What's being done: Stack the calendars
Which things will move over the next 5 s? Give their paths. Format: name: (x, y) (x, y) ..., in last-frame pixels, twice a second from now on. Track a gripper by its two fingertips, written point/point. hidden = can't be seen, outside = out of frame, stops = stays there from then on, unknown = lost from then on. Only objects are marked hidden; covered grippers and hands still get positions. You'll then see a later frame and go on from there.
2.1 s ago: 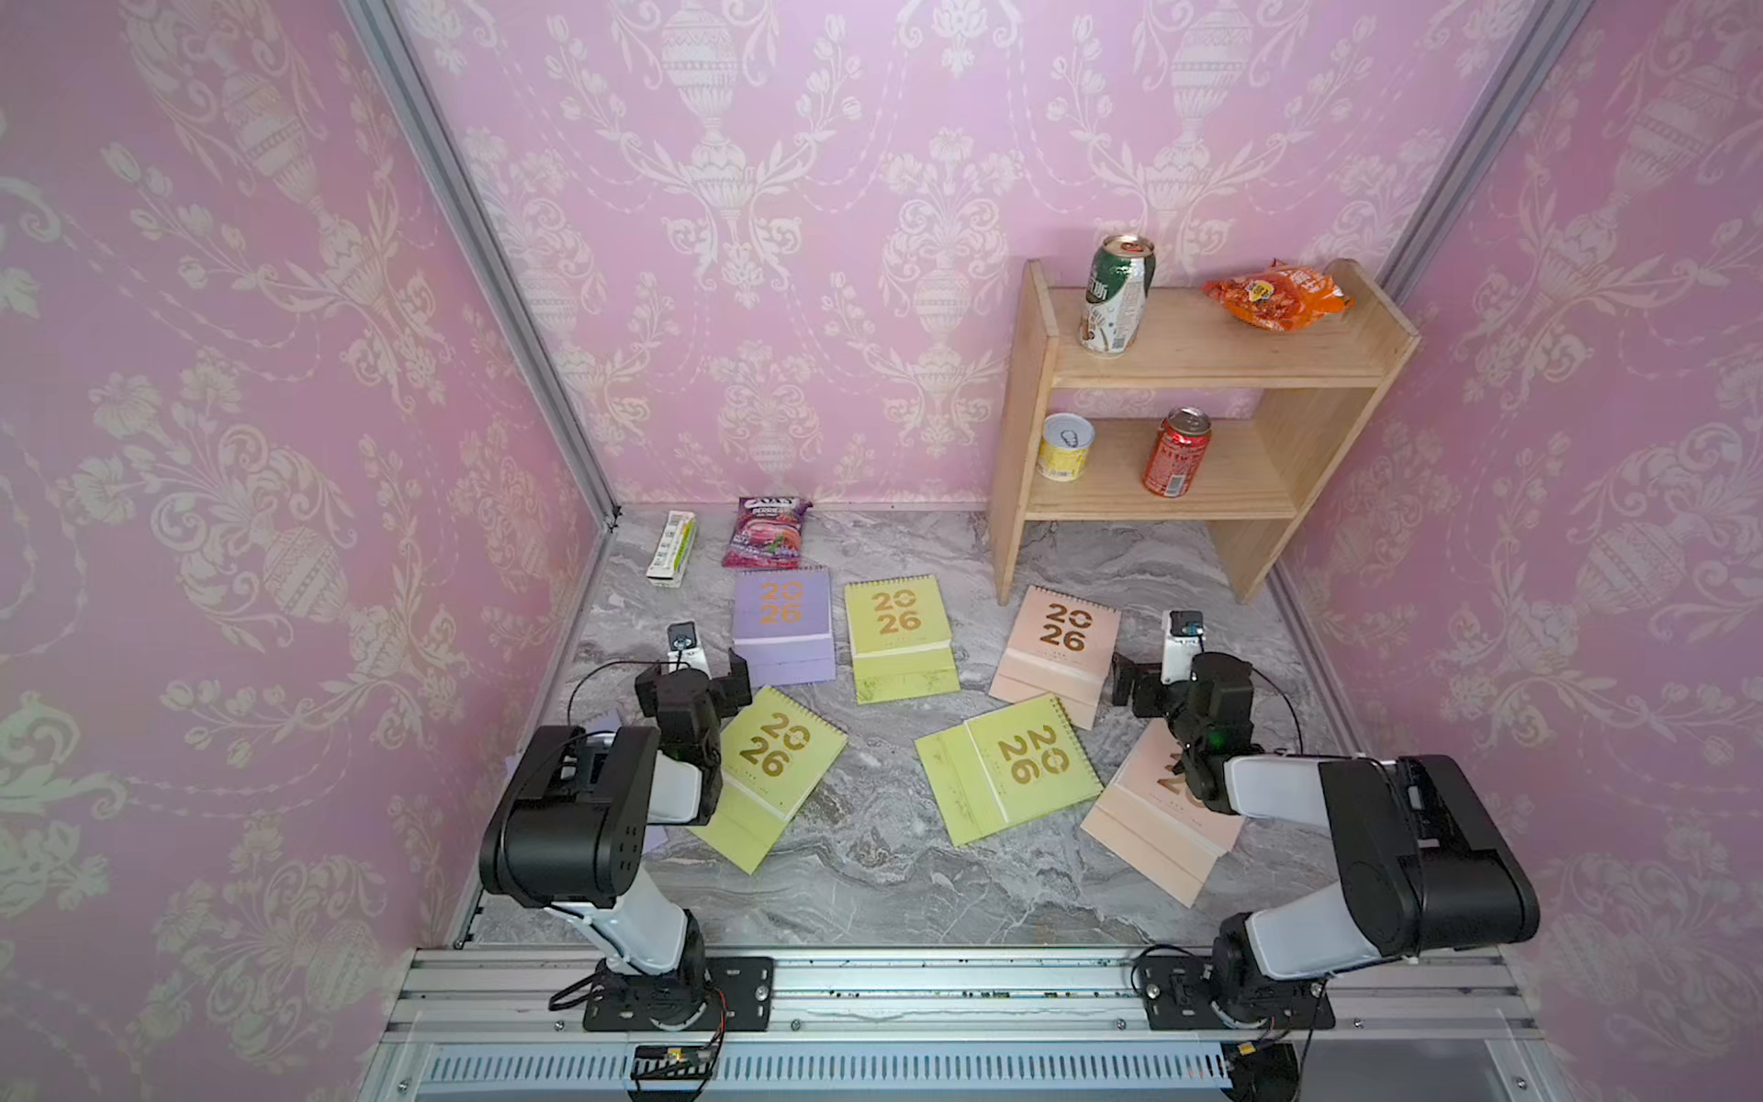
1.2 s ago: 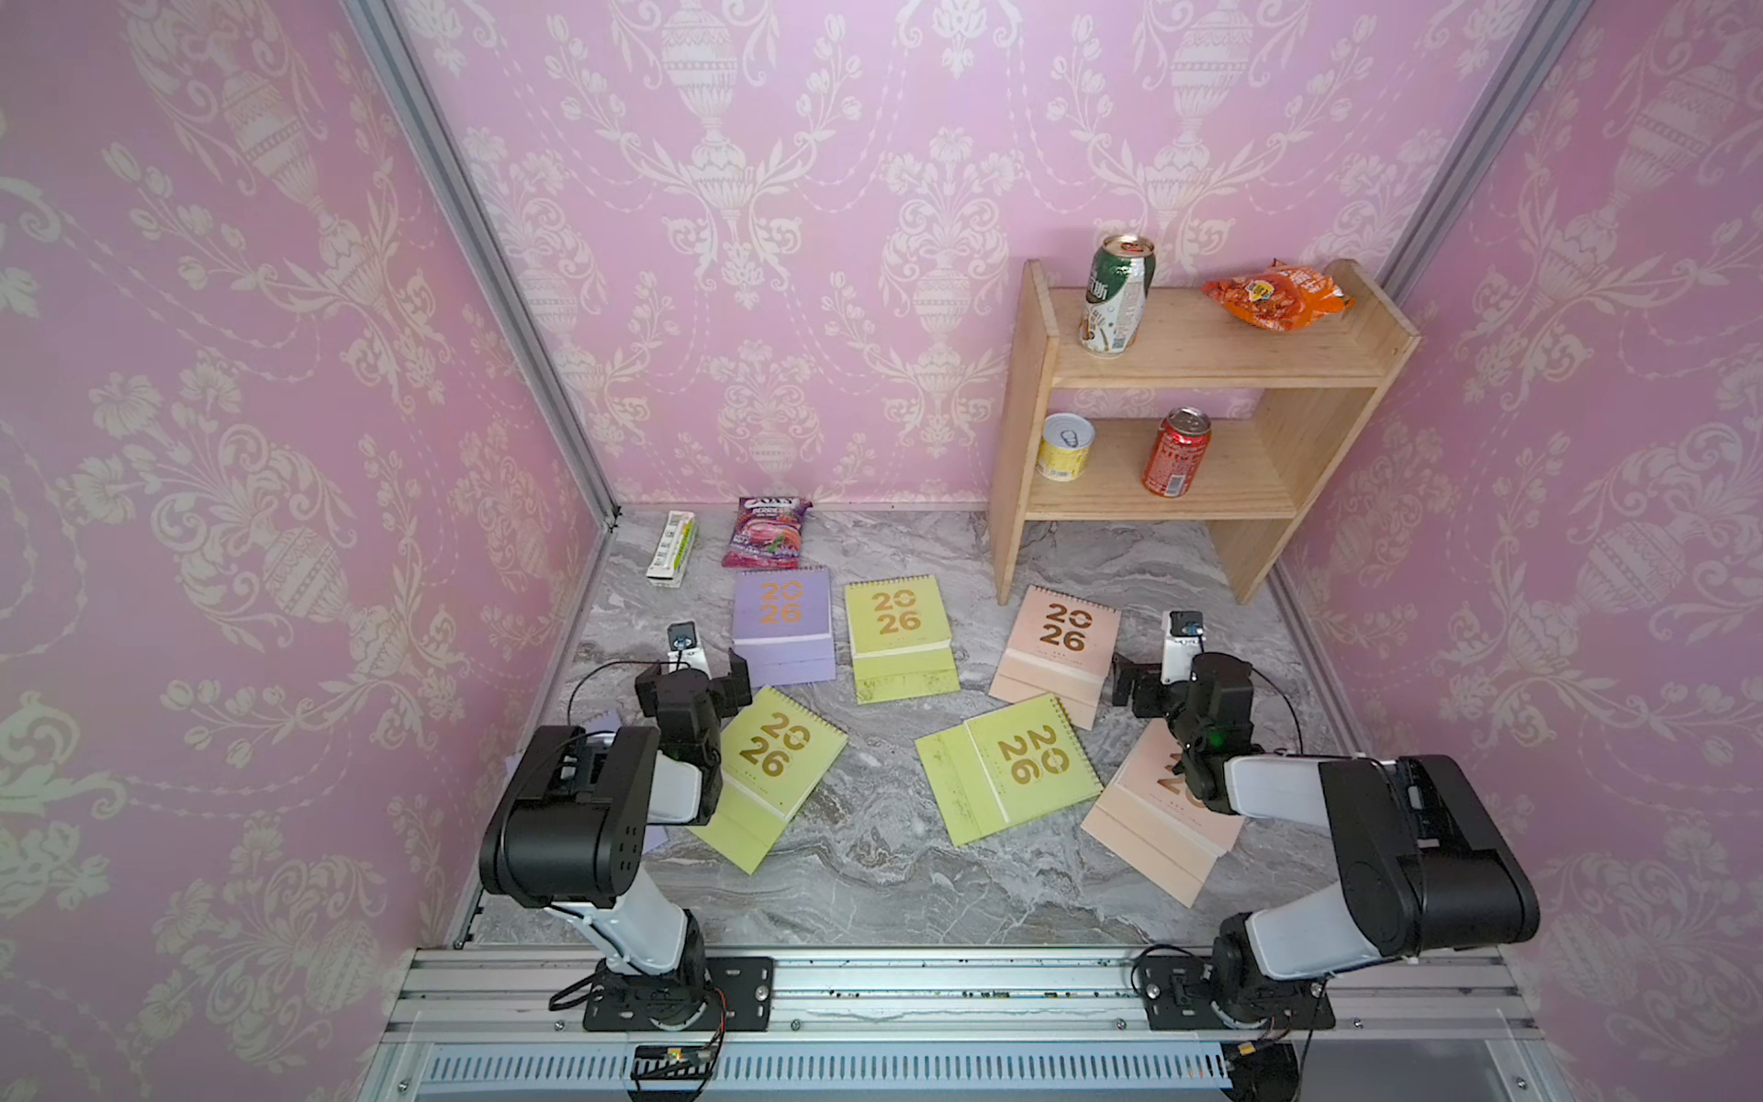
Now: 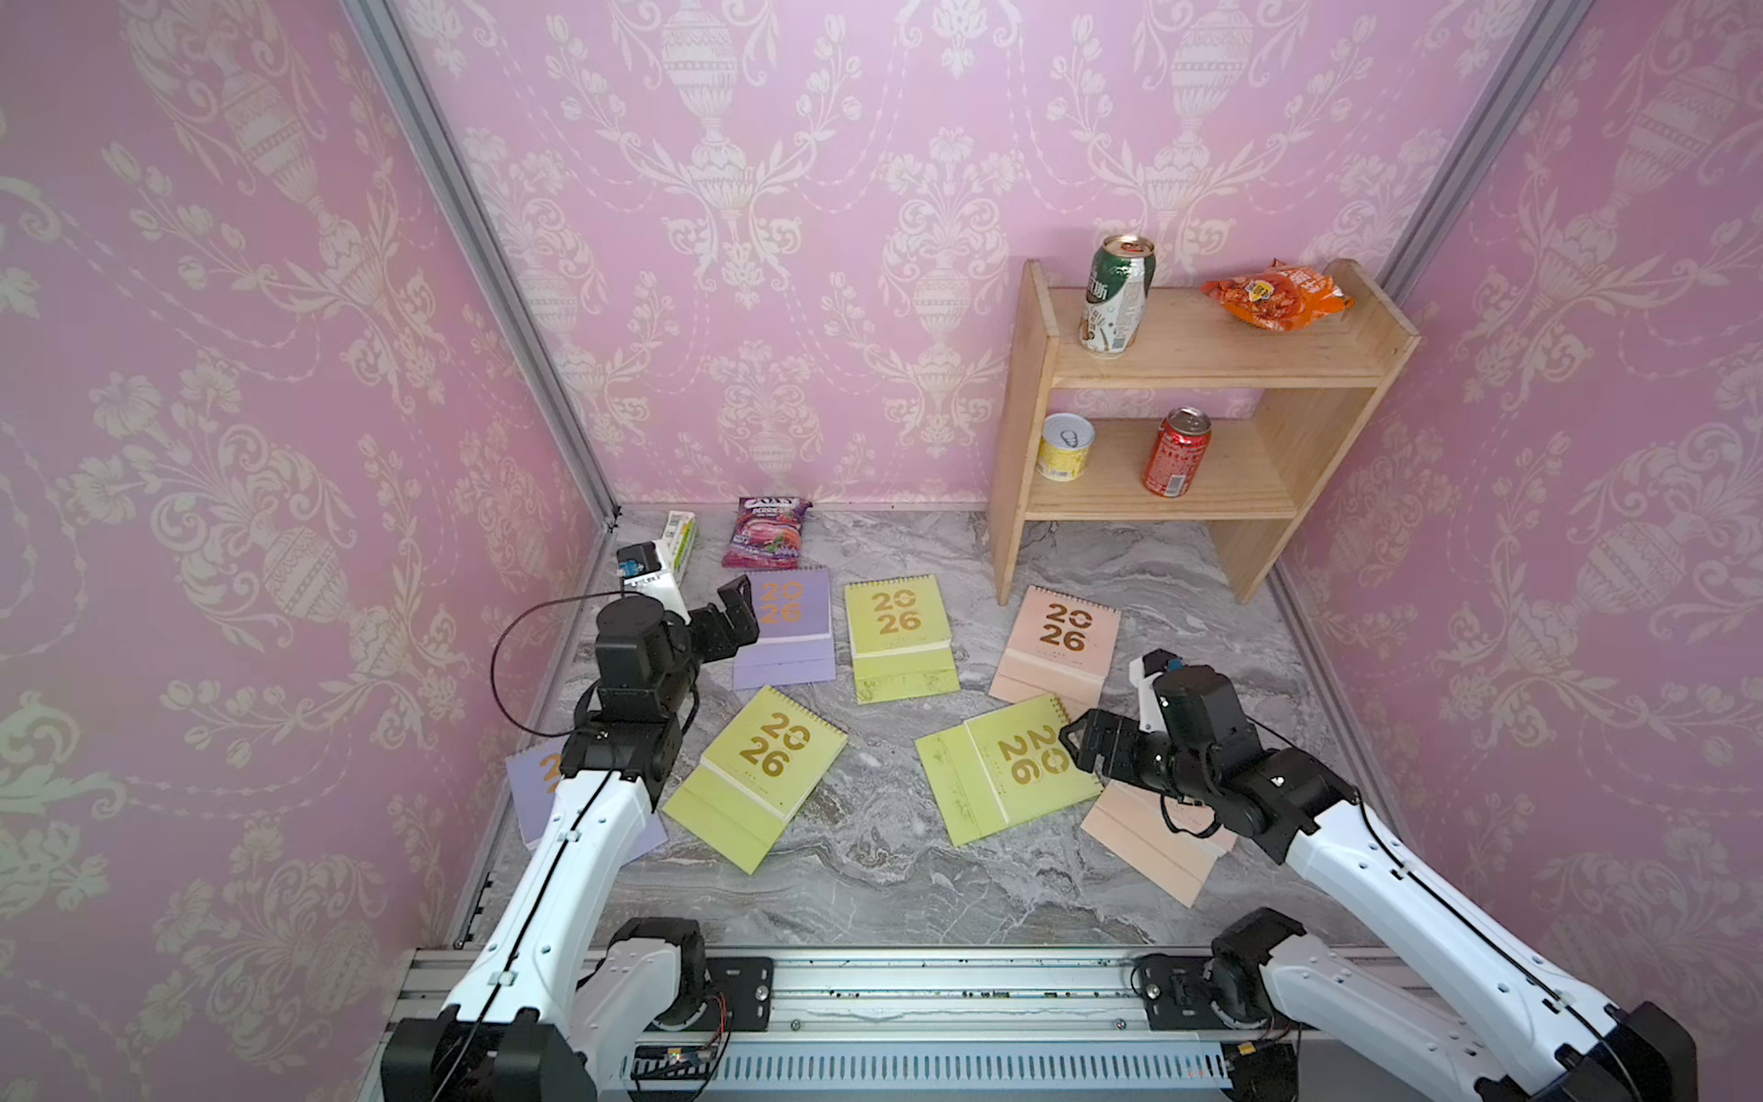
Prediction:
yellow-green 2026 calendar: (1008, 766) (1008, 766) (1008, 766) (1007, 765) (994, 760) (971, 758) stops
robot's left gripper: (679, 599)/(746, 582) (789, 664)/(847, 659) (853, 695)/(907, 694) (880, 697)/(928, 696) (906, 714)/(948, 713) (910, 749)/(950, 749) (910, 740)/(951, 740) (909, 722)/(950, 722) (925, 722)/(957, 721) (914, 749)/(942, 747) (915, 750)/(942, 747)
robot's right gripper: (1062, 733)/(1119, 751) (1040, 797)/(1096, 818) (1022, 794)/(1077, 817) (1016, 784)/(1071, 809) (1024, 755)/(1078, 780) (999, 725)/(1050, 741) (995, 726)/(1043, 737) (1005, 758)/(1053, 772) (985, 747)/(1027, 762) (978, 731)/(1019, 744) (979, 729)/(1018, 741)

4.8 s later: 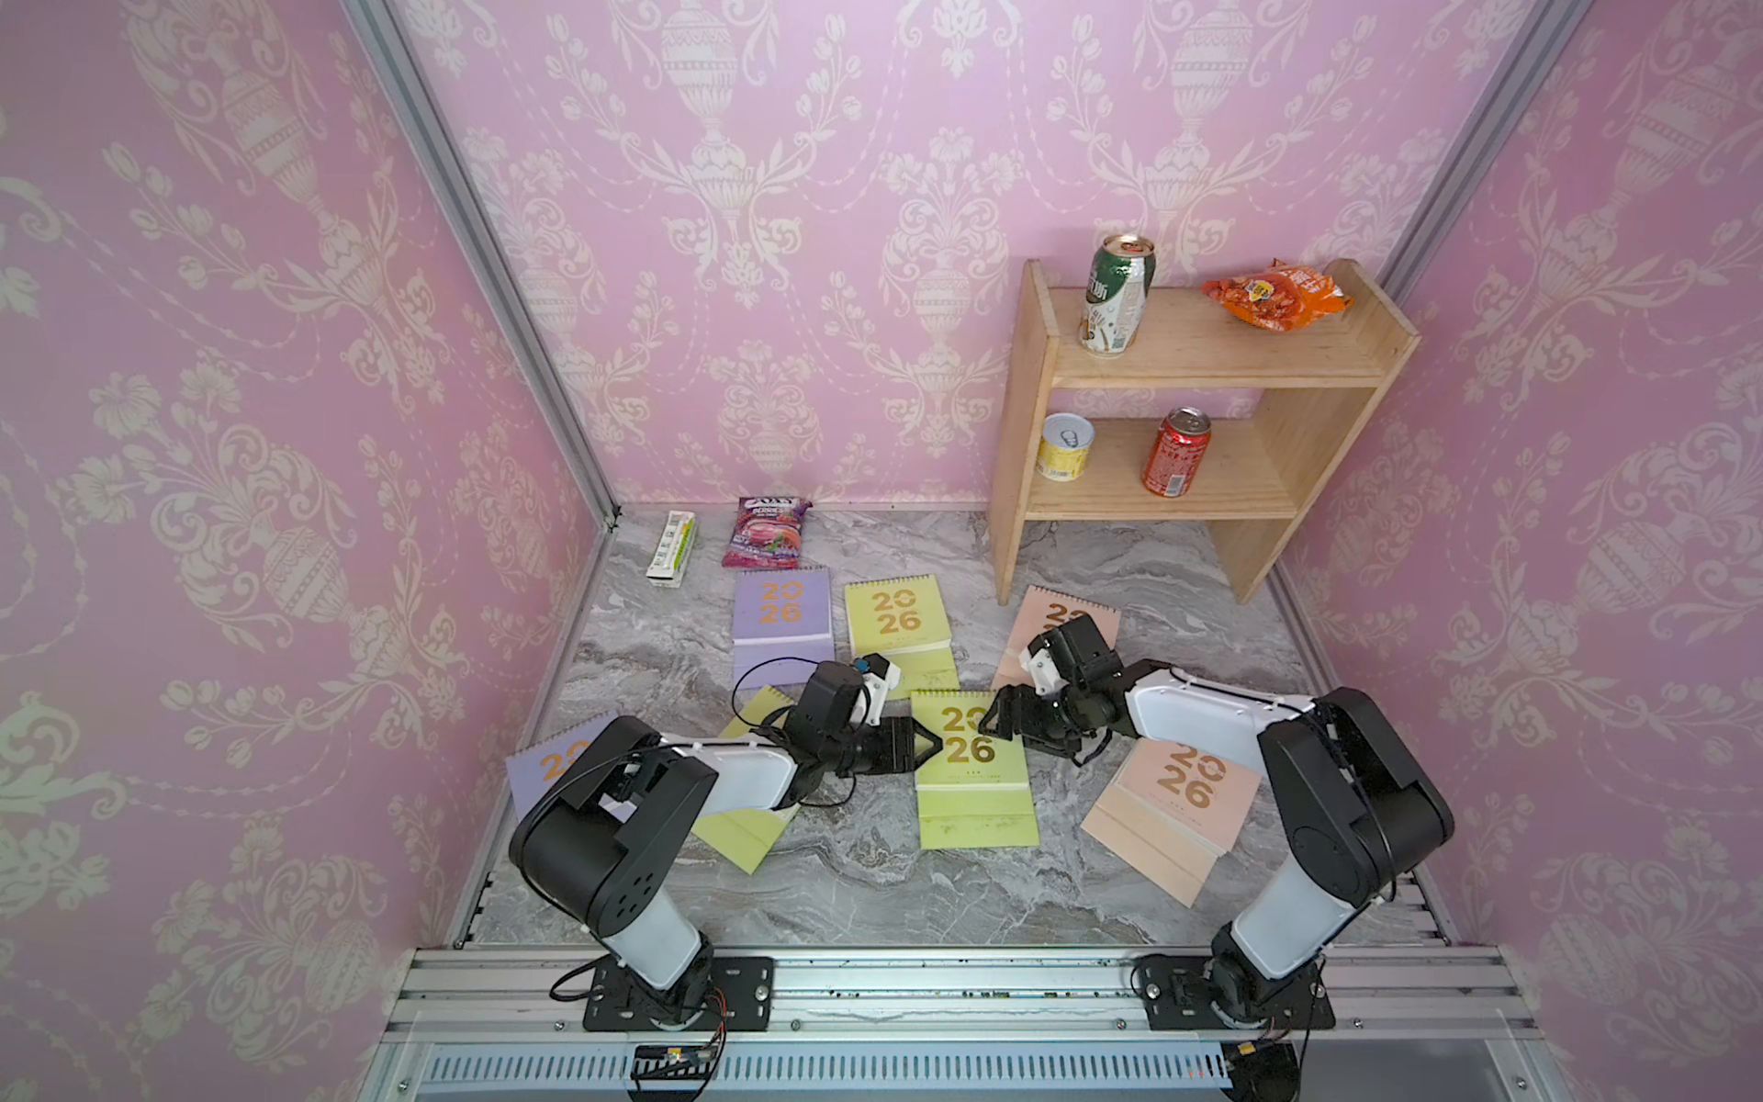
robot's left gripper: (915, 748)/(942, 745) (918, 743)/(943, 739) (933, 737)/(952, 735) (936, 740)/(941, 739) (925, 765)/(930, 763) (926, 773)/(931, 771) (906, 784)/(932, 776) (860, 775)/(918, 770) (904, 659)/(962, 665) (956, 633)/(1005, 636) (976, 642)/(1021, 644)
robot's right gripper: (979, 729)/(1018, 742) (980, 723)/(1016, 735) (969, 728)/(1002, 738) (972, 728)/(1005, 738) (997, 721)/(1038, 728) (1021, 719)/(1067, 729) (1026, 722)/(1073, 732) (1031, 720)/(1079, 731) (1087, 670)/(1132, 693) (1092, 663)/(1134, 685) (1083, 652)/(1122, 673)

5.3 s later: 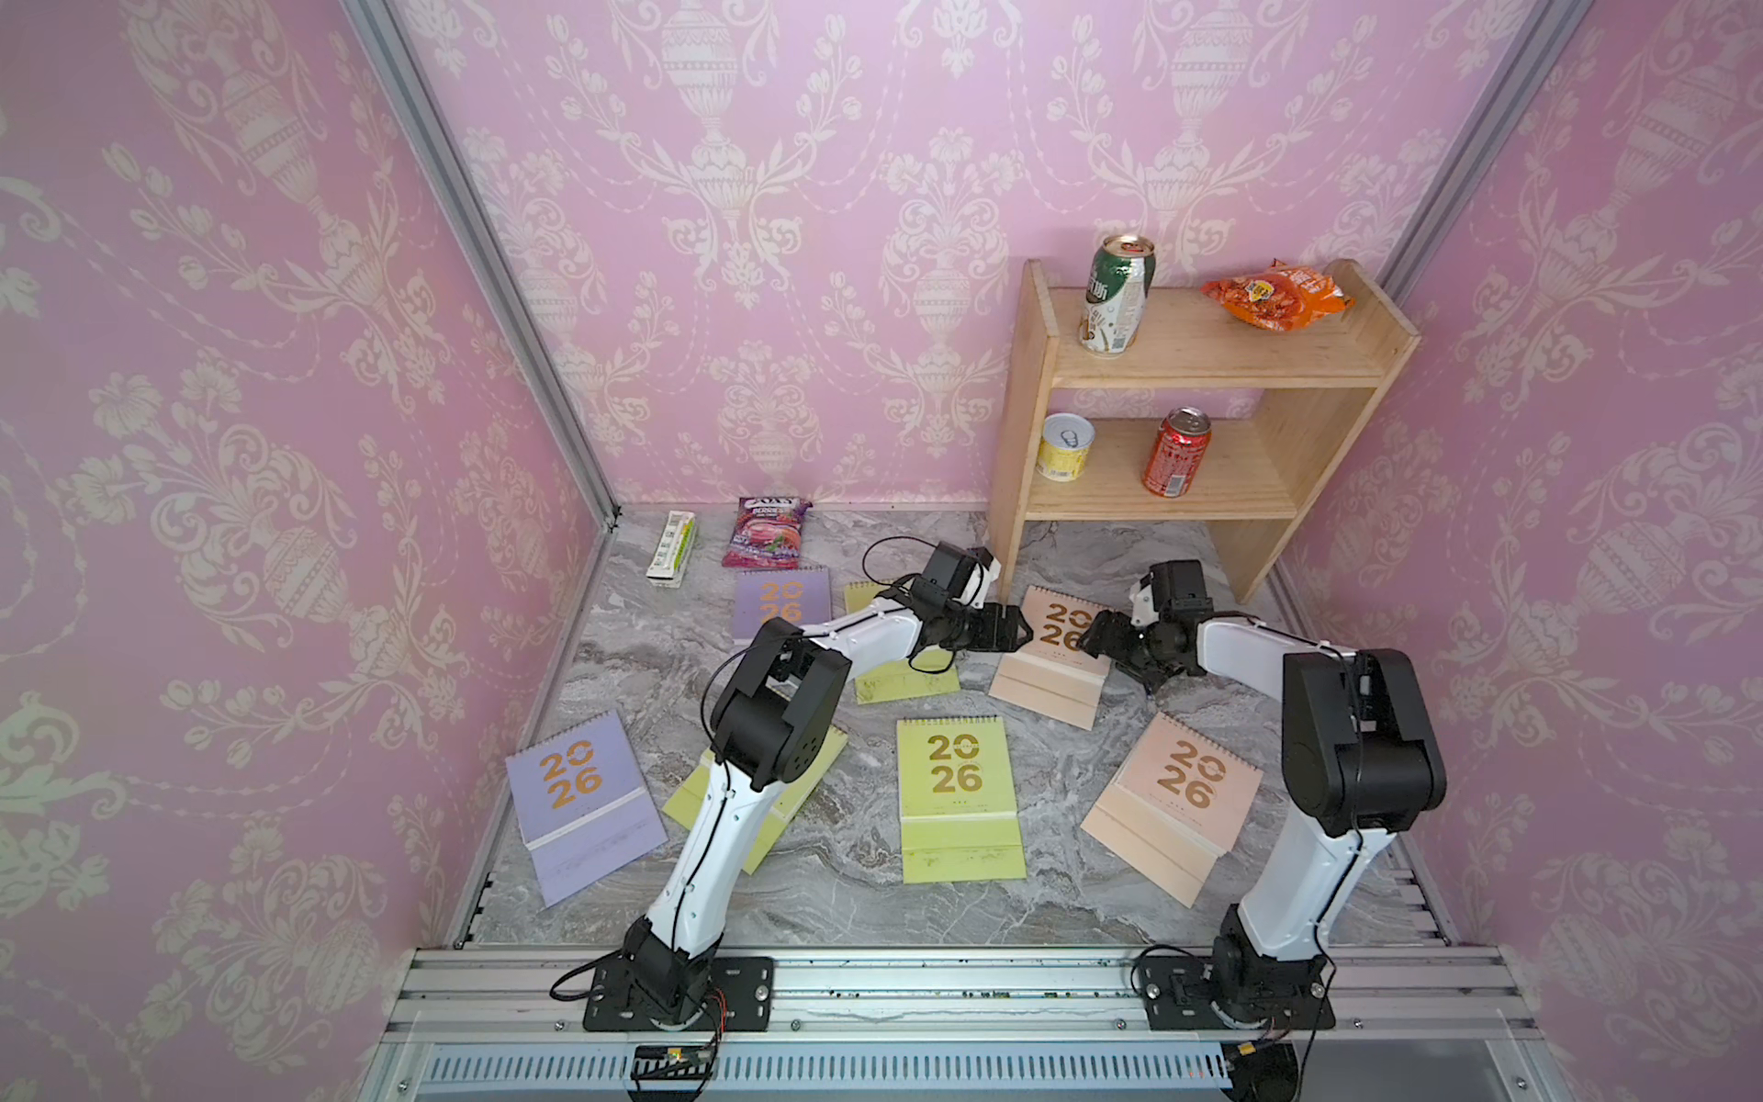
robot's left gripper: (987, 635)/(1030, 635) (995, 641)/(1034, 639) (997, 644)/(1035, 642) (1003, 647)/(1038, 645) (1006, 657)/(1034, 654) (1024, 636)/(1048, 632) (1021, 652)/(1051, 650) (1003, 622)/(1041, 626) (987, 636)/(1026, 641) (998, 637)/(1031, 639) (1003, 644)/(1032, 642)

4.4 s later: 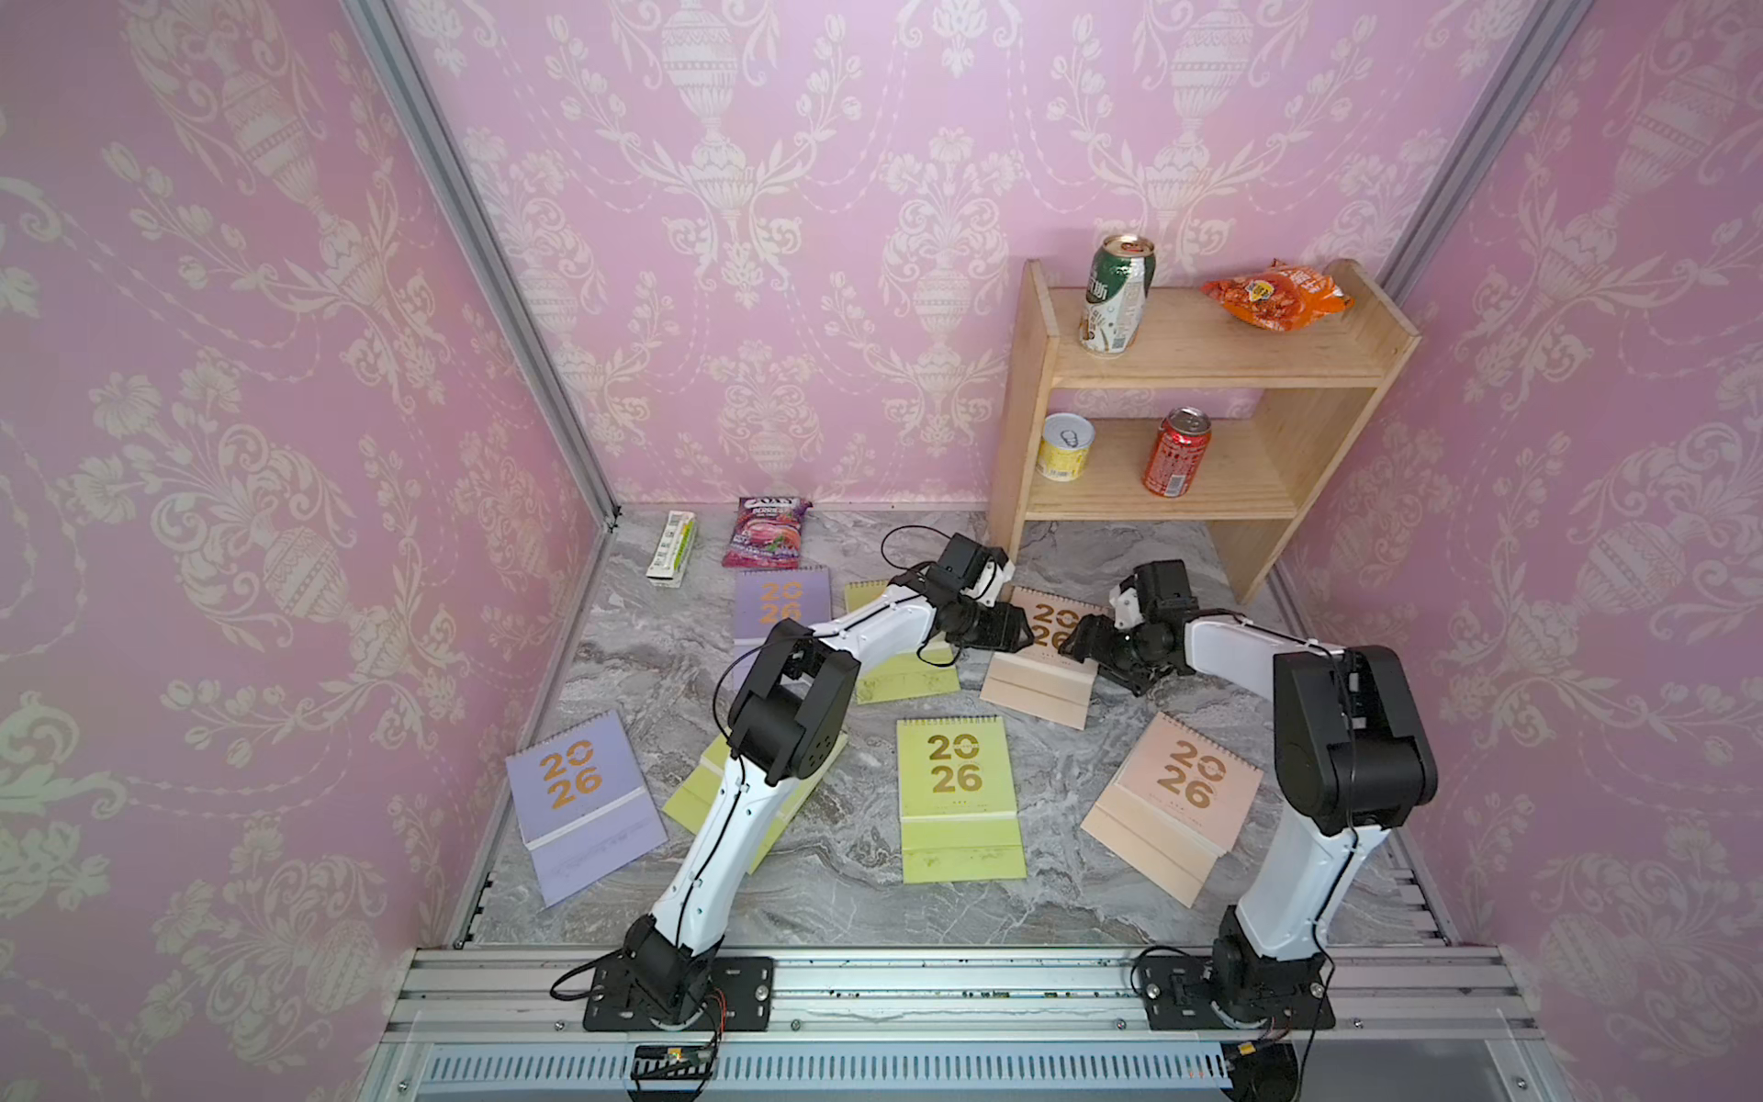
pink 2026 calendar: (1044, 658) (1048, 667) (1050, 671) (1050, 667) (1052, 662) (1042, 655) (1023, 646) (1018, 648) (1015, 660) (1000, 670) (995, 699)
robot's left gripper: (997, 637)/(1031, 640) (1003, 642)/(1032, 641) (1003, 650)/(1030, 645) (1007, 637)/(1030, 631) (1021, 635)/(1036, 630) (1016, 641)/(1019, 640) (989, 618)/(993, 617) (982, 645)/(985, 645) (974, 650)/(978, 649) (955, 676)/(979, 670) (910, 669)/(961, 669)
robot's right gripper: (1060, 650)/(1094, 670) (1065, 662)/(1097, 682) (1071, 671)/(1098, 689) (1076, 671)/(1098, 686) (1072, 674)/(1095, 689) (1072, 673)/(1098, 689) (1075, 654)/(1105, 671) (1049, 662)/(1071, 675) (1039, 663)/(1047, 669) (1029, 668)/(1031, 669) (1033, 689)/(1036, 690)

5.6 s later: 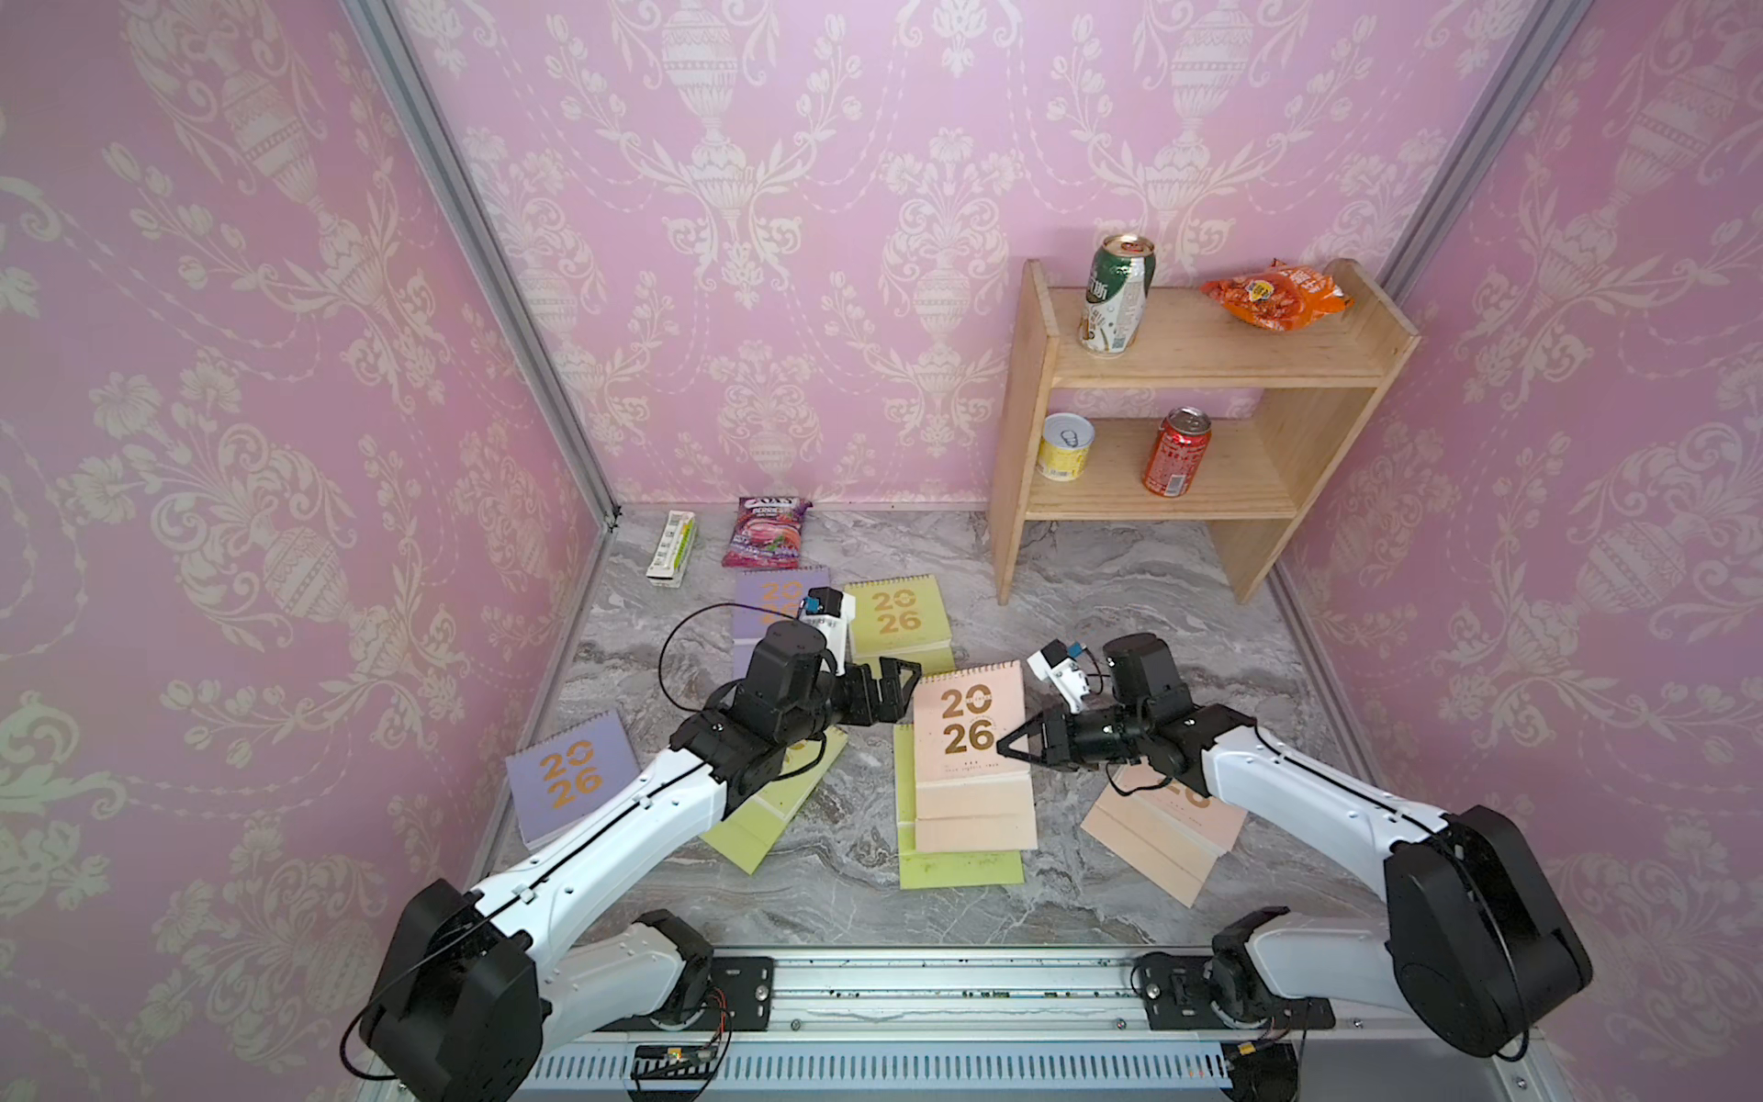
pink 2026 calendar: (972, 758) (963, 774) (959, 785) stops
robot's left gripper: (858, 670)/(918, 671) (853, 668)/(914, 669) (851, 666)/(912, 668) (842, 667)/(903, 667) (831, 668)/(892, 668) (818, 672)/(881, 669) (814, 672)/(877, 669) (769, 679)/(833, 667) (762, 663)/(822, 650) (797, 660)/(849, 649) (855, 631)/(909, 631)
robot's right gripper: (998, 748)/(1001, 748) (988, 763)/(992, 764) (982, 770)/(985, 771) (982, 771)/(998, 778) (991, 775)/(1018, 780) (988, 779)/(1015, 782) (985, 783)/(1012, 784) (985, 748)/(1021, 745) (987, 738)/(1045, 736) (1071, 715)/(1137, 737) (1151, 738)/(1213, 787)

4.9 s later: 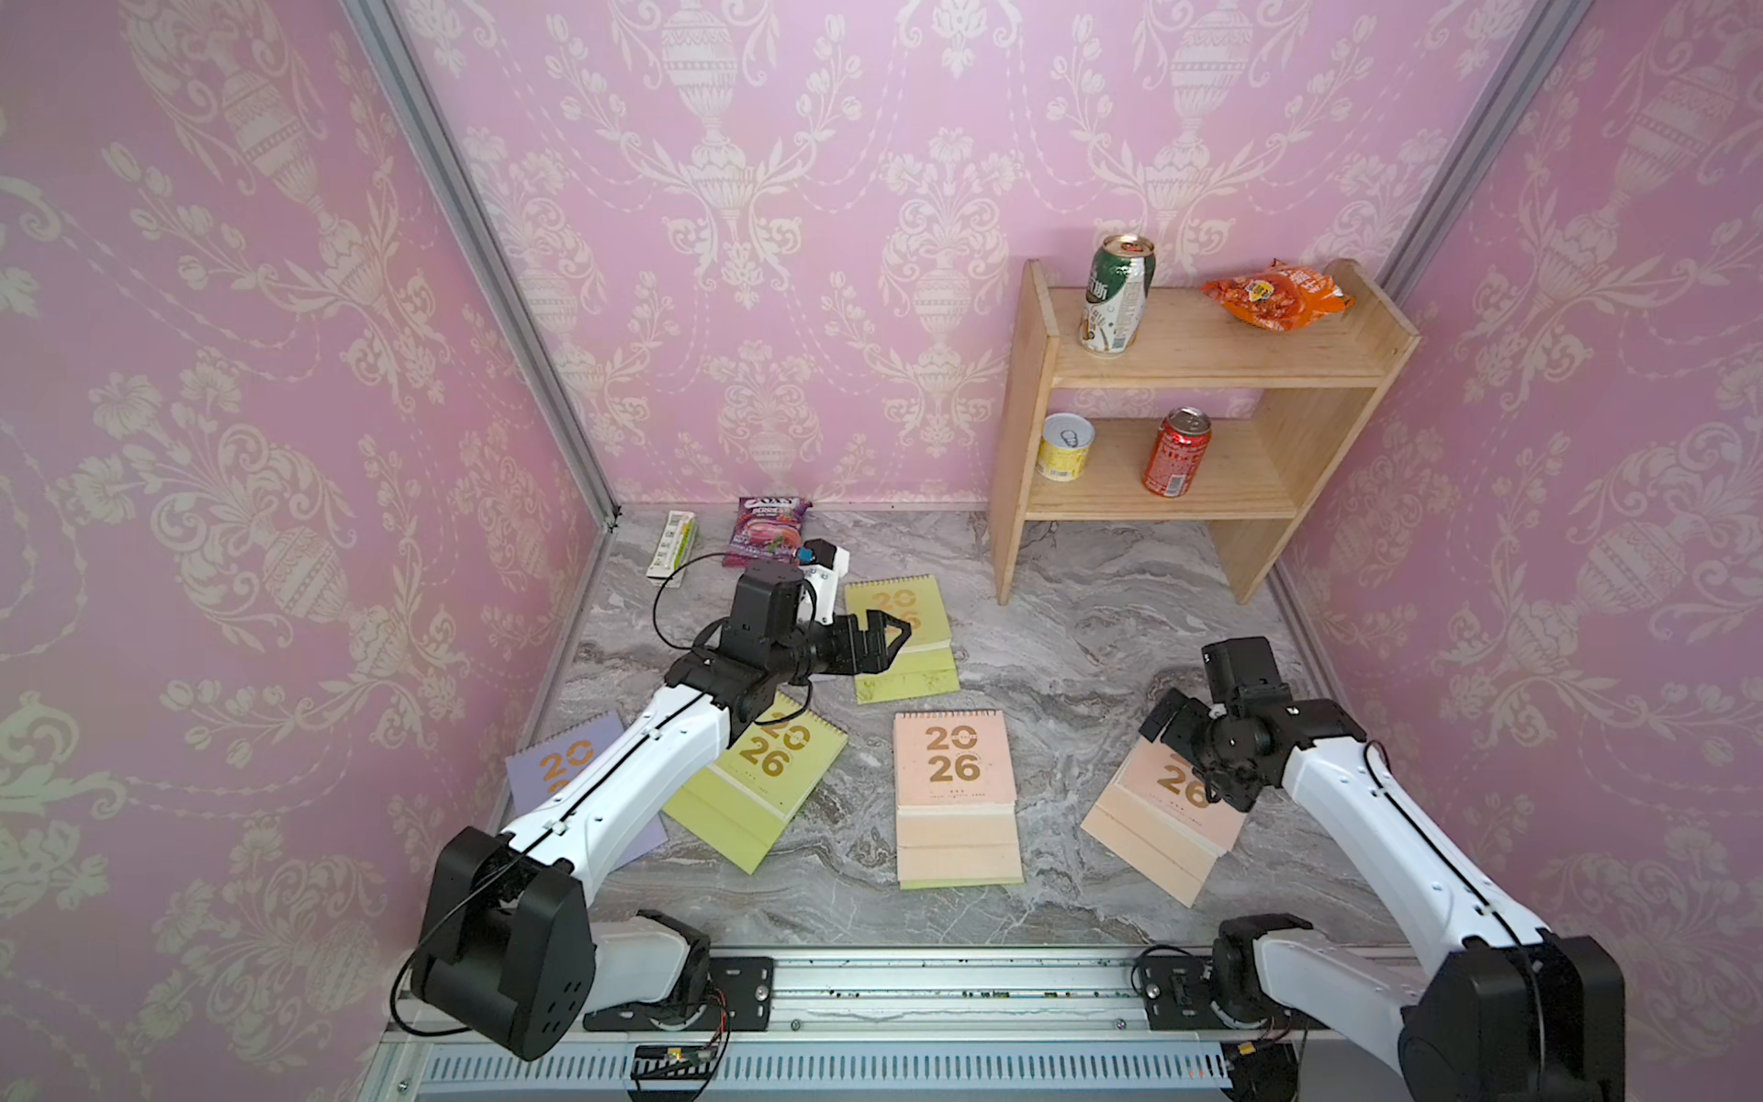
pink 2026 calendar: (1173, 807) (1173, 807) (1167, 794) (1141, 760) (1131, 747) (1127, 741) (1115, 739) (1108, 735) (1108, 728) (1114, 719) (1118, 714)
robot's left gripper: (854, 630)/(908, 630) (864, 613)/(918, 614) (873, 615)/(925, 618) (946, 613)/(996, 621) (1035, 614)/(1083, 619) (1063, 643)/(1110, 647) (1070, 674)/(1116, 676) (1068, 685)/(1113, 686) stops
robot's right gripper: (1149, 729)/(1211, 778) (1173, 765)/(1232, 822) (1167, 782)/(1219, 843) (1138, 743)/(1187, 793) (1140, 728)/(1188, 777) (1141, 715)/(1185, 758) (1132, 713)/(1170, 749) (1126, 714)/(1162, 746) (1132, 706)/(1164, 736) (1132, 704)/(1151, 725) (1136, 705)/(1140, 710)

